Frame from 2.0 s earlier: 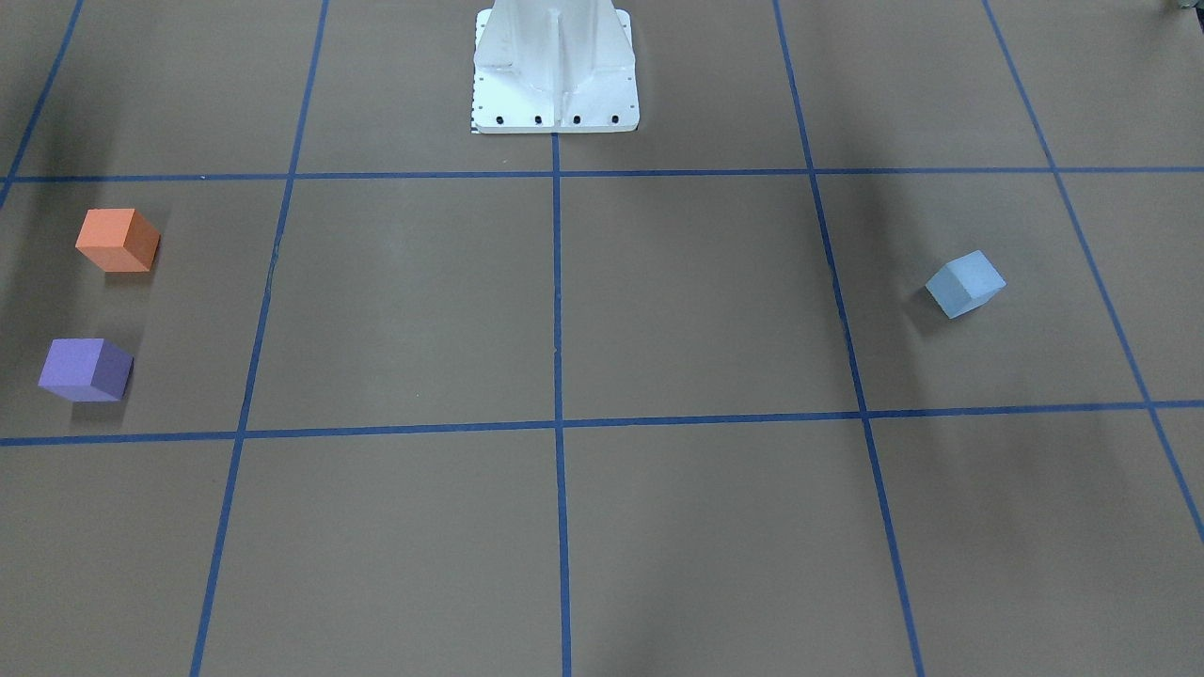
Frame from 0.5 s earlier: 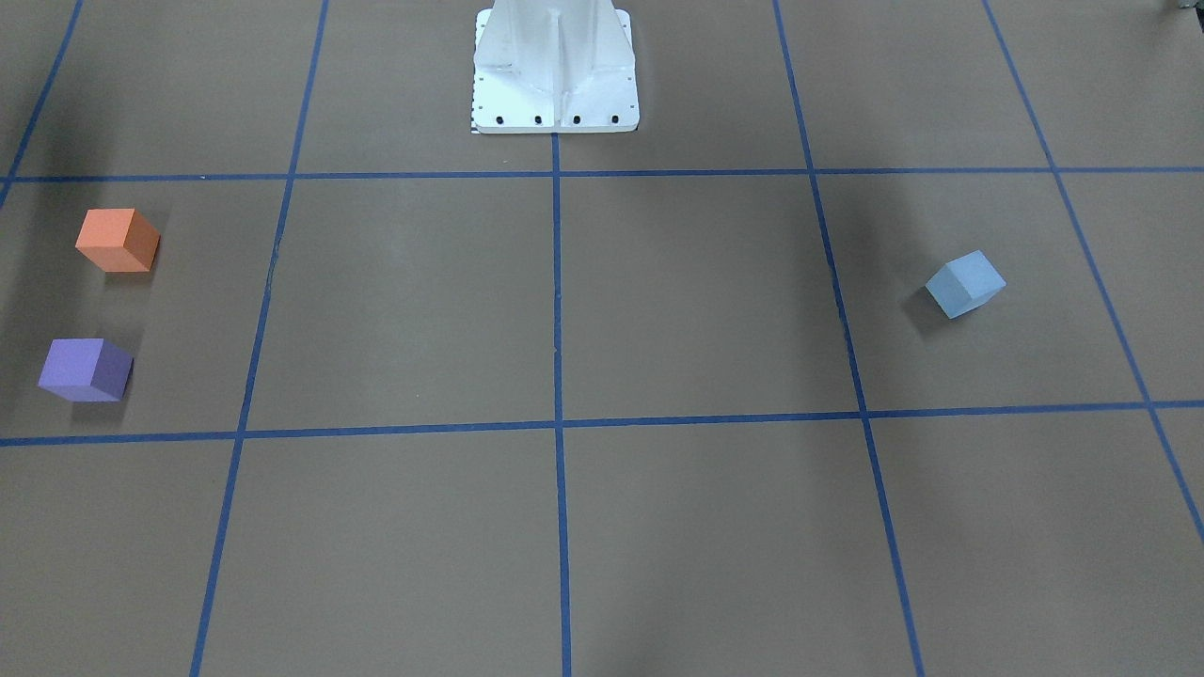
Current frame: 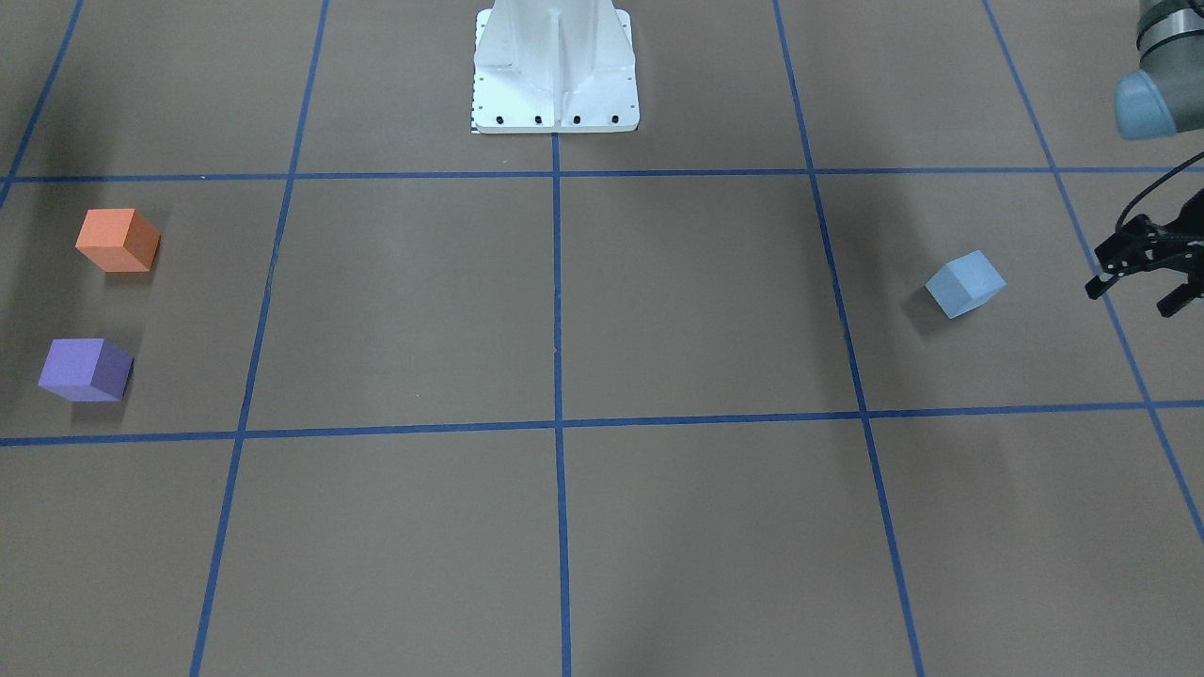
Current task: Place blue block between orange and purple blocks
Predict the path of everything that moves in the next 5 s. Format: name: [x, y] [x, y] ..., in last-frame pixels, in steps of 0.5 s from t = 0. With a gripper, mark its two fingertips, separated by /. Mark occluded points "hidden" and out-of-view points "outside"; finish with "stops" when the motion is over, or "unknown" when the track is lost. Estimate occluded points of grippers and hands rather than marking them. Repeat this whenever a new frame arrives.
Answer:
light blue block: [965, 284] [965, 284] [965, 284] [965, 284] [965, 284] [965, 284] [951, 289] [936, 293] [841, 299] [674, 307] [574, 312]
robot's left gripper: [1160, 313]/[1092, 296] [1053, 293]/[1004, 295] [1002, 271]/[954, 278] [996, 248]/[947, 256] [990, 258]/[938, 268] [994, 272]/[939, 281] [997, 279]/[944, 287] [973, 290]/[936, 292] [870, 301]/[828, 303] [690, 306]/[648, 307] [593, 316]/[556, 315]

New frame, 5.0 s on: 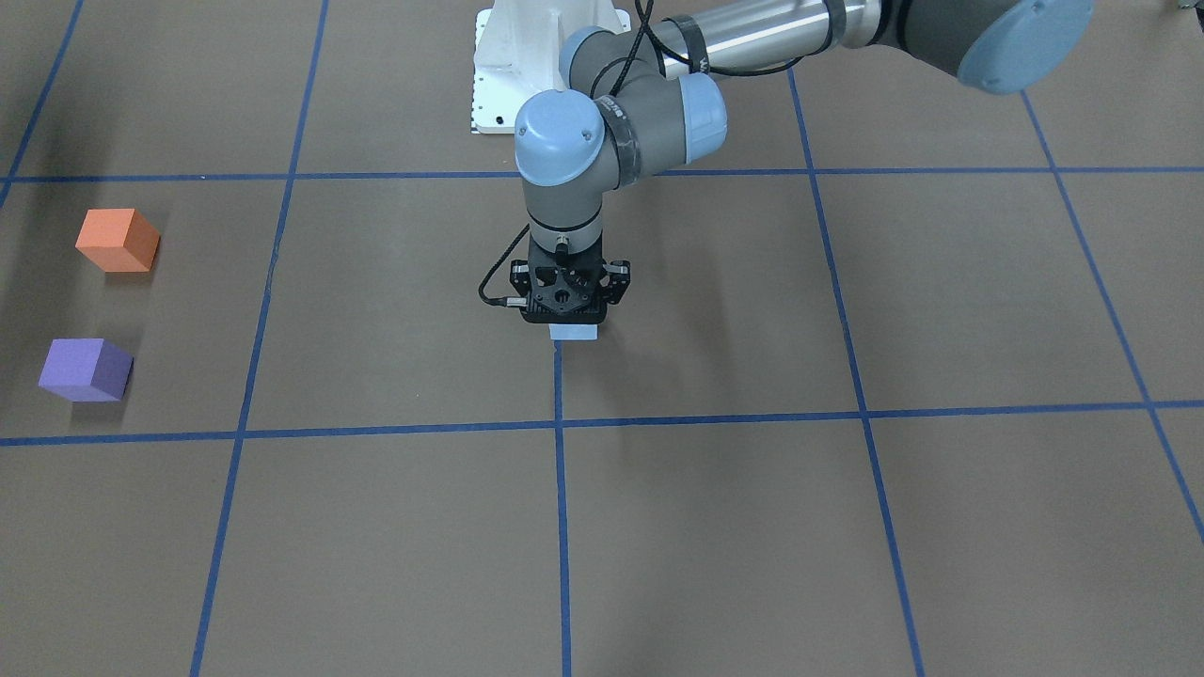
light blue block: [574, 312] [570, 314] [566, 317] [564, 318] [564, 318] [564, 318] [564, 318] [564, 318] [540, 319] [387, 323] [234, 328]
robot's left gripper: [594, 316]/[556, 315] [586, 324]/[539, 322] [660, 327]/[586, 319] [935, 368]/[844, 347] outside/[1174, 346] outside outside outside outside outside outside
robot's right gripper: outside outside outside [141, 271]/[64, 283] [448, 266]/[373, 268] [572, 268]/[500, 267] [601, 303]/[534, 298] [599, 317]/[535, 314] [593, 321]/[545, 320] [528, 341]/[485, 341] [297, 349]/[246, 351]

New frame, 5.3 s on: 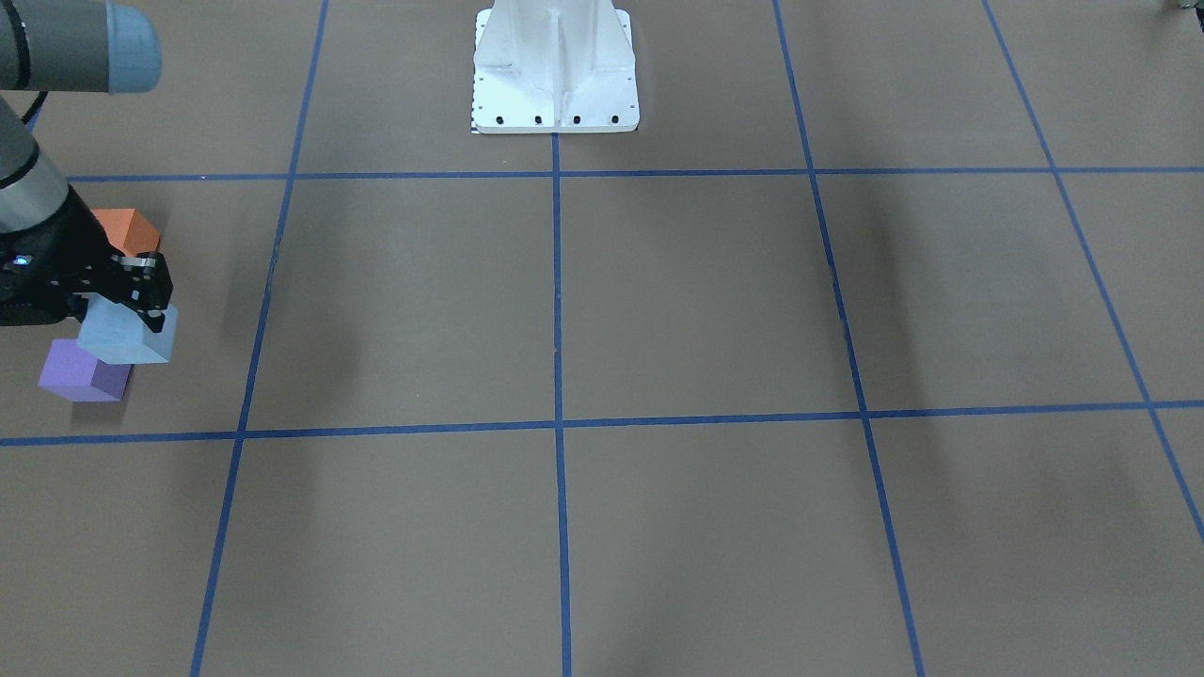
light blue block: [128, 331] [70, 292] [58, 295] [72, 296] [90, 296] [107, 297] stops
robot's right gripper: [159, 326]/[106, 328] [99, 291]/[55, 291] [85, 296]/[47, 295] [105, 299]/[67, 296] [126, 300]/[88, 299] [139, 292]/[72, 295] [51, 288]/outside outside outside stops

